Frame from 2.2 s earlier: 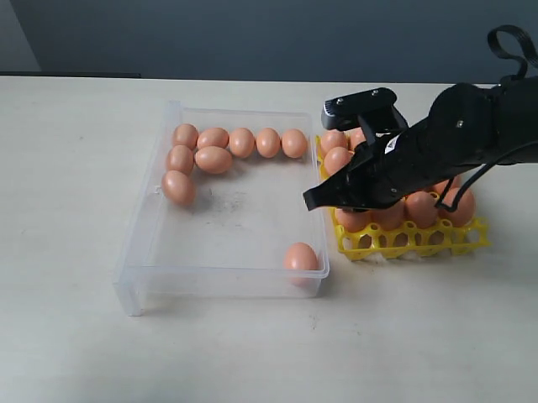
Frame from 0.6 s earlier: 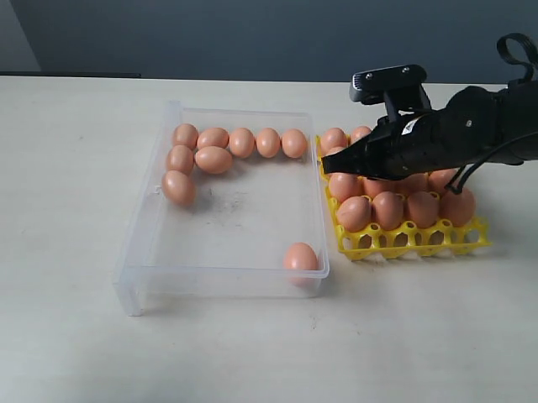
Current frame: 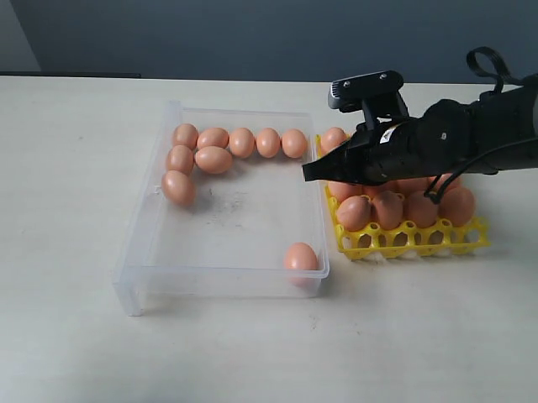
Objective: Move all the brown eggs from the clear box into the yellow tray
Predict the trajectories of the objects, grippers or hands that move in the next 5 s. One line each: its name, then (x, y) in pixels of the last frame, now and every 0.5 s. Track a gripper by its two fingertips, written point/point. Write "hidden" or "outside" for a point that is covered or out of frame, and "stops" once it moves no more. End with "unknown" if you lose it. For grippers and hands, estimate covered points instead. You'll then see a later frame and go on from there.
robot's right gripper: (339, 167)/(339, 167) (359, 159)/(359, 159) (363, 166)/(363, 166) (373, 167)/(373, 167) (376, 146)/(376, 146) (405, 141)/(405, 141) (402, 175)/(402, 175) (404, 162)/(404, 162) (424, 135)/(424, 135) (407, 136)/(407, 136) (366, 138)/(366, 138)

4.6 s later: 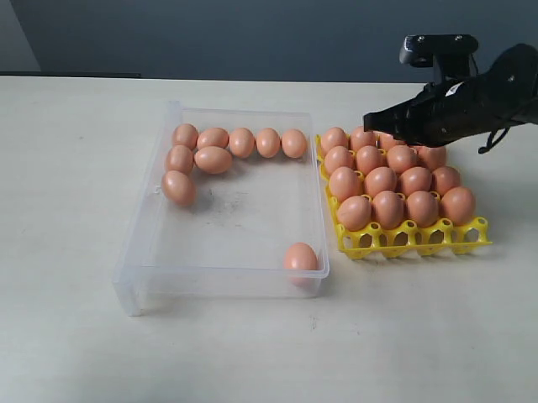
yellow egg tray: (398, 201) (398, 201) (398, 201) (398, 201) (398, 196) (398, 196) (398, 196) (398, 197) (398, 200) (398, 207) (398, 214)
robot's right gripper: (398, 134)/(398, 134) (356, 144)/(356, 144) (355, 151)/(355, 151) (364, 150)/(364, 150) (364, 154)/(364, 154) (388, 86)/(388, 86) (378, 109)/(378, 109) (380, 130)/(380, 130) (382, 136)/(382, 136) (357, 140)/(357, 140) (363, 146)/(363, 146)

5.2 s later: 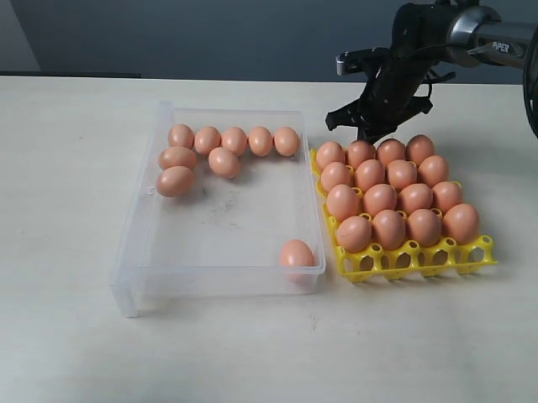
robot's right gripper: (361, 147)/(361, 147) (361, 143)/(361, 143) (366, 155)/(366, 155) (368, 124)/(368, 124) (383, 89)/(383, 89) (401, 115)/(401, 115) (417, 142)/(417, 142) (374, 141)/(374, 141) (365, 144)/(365, 144) (355, 158)/(355, 158) (361, 134)/(361, 134)

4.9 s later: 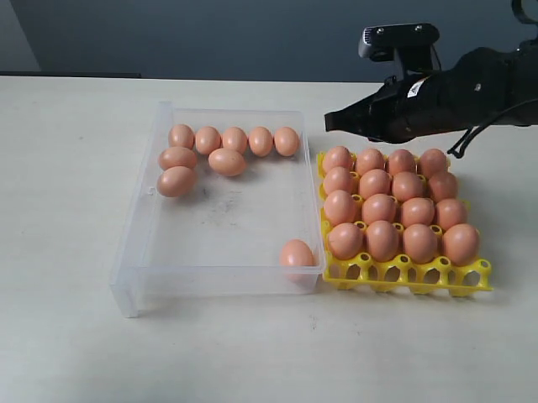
robot's right gripper: (360, 126)/(360, 126) (386, 187)/(386, 187) (413, 177)/(413, 177) (418, 161)/(418, 161) (436, 176)/(436, 176) (429, 185)/(429, 185) (415, 179)/(415, 179) (413, 159)/(413, 159) (402, 148)/(402, 148) (399, 160)/(399, 160) (396, 163)/(396, 163)

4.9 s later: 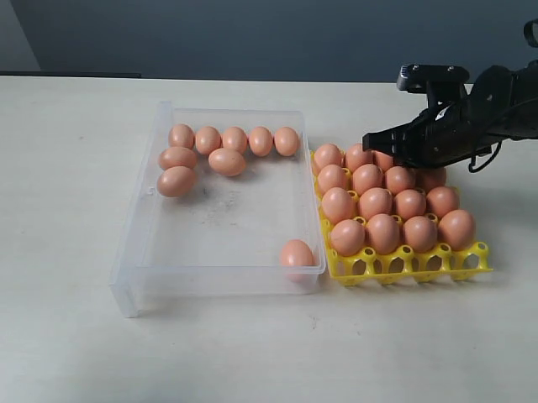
robot's right gripper: (396, 162)/(396, 162) (396, 162)/(396, 162) (411, 144)/(411, 144) (425, 135)/(425, 135) (449, 133)/(449, 133) (438, 147)/(438, 147) (421, 188)/(421, 188) (396, 177)/(396, 177) (390, 188)/(390, 188) (392, 195)/(392, 195) (406, 185)/(406, 185)

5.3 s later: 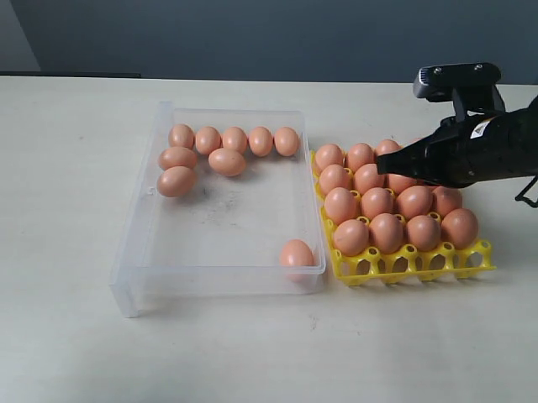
robot's right gripper: (410, 169)/(410, 169) (412, 161)/(412, 161) (411, 150)/(411, 150) (426, 128)/(426, 128) (429, 115)/(429, 115) (368, 128)/(368, 128) (371, 145)/(371, 145) (384, 125)/(384, 125) (429, 95)/(429, 95) (464, 64)/(464, 64) (466, 59)/(466, 59)

